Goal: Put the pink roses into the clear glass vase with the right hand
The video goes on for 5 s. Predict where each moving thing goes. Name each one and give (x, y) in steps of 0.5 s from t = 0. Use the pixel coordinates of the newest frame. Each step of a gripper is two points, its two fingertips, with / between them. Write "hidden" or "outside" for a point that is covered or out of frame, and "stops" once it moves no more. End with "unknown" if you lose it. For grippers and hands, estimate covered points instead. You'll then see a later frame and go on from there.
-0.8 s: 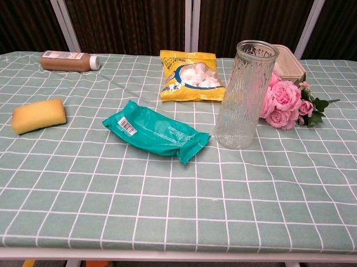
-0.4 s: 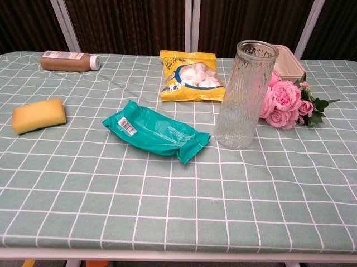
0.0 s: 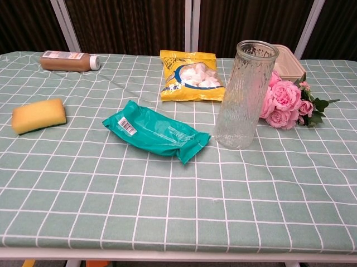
pink rose bouquet: (292, 101) (292, 101) (292, 101) (292, 101) (292, 100) (291, 99) (296, 100) (309, 89) hidden hidden hidden
right gripper: outside outside (333, 52)/(338, 114) (295, 70)/(313, 120) (283, 77)/(302, 126) (278, 79)/(295, 124) (286, 80)/(301, 116) (307, 67)/(319, 98) outside outside outside

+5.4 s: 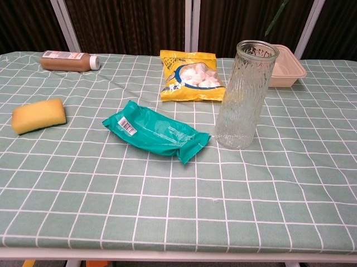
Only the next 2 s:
pink rose bouquet: (282, 8) (286, 9) (277, 18) (269, 24) (263, 27)

